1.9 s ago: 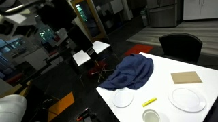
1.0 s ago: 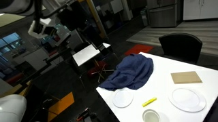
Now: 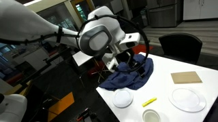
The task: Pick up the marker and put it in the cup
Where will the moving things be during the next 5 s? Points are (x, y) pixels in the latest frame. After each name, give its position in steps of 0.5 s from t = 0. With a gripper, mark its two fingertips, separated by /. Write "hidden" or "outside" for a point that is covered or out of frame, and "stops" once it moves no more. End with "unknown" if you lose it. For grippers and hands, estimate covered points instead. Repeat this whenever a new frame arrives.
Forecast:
yellow marker: (150, 102) (150, 102) (150, 102) (150, 102) (150, 102) (150, 102) (150, 102) (150, 102) (150, 102) (149, 102) (149, 97)
gripper: (144, 76)/(134, 69) (147, 87)/(138, 79) (146, 91)/(138, 83) (147, 91)/(139, 84) (152, 98)/(143, 90) (155, 99)/(146, 91) (155, 100)/(147, 93) (154, 102)/(147, 96) (154, 103)/(148, 97) (152, 102)/(150, 100) (152, 98)/(150, 96)

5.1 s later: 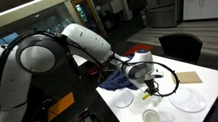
yellow marker: (149, 94) (146, 83) (140, 77) (142, 77) (143, 78) (146, 78) (148, 78) (144, 81) (138, 84) (138, 86) (139, 90)
gripper: (152, 95)/(150, 93) (150, 82)/(148, 81) (144, 77)/(142, 76) (141, 78)/(139, 77) (147, 77)/(145, 76) (149, 78)/(148, 77) (151, 78)/(152, 77) (145, 81)/(147, 80) (138, 85)/(142, 84) (138, 87)/(141, 86) (138, 91)/(141, 90)

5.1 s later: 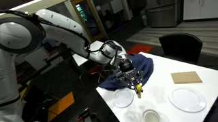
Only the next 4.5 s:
yellow marker: (139, 91) (144, 98) (148, 105) (149, 111) (150, 113) (151, 114) (150, 118) stops
gripper: (138, 93)/(142, 92) (144, 100)/(147, 99) (148, 107)/(151, 106) (148, 114)/(151, 113) (149, 115)/(153, 114) (151, 116)/(154, 114) (146, 116)/(158, 112) (144, 112)/(159, 106) (137, 96)/(154, 89) (124, 80)/(143, 71)

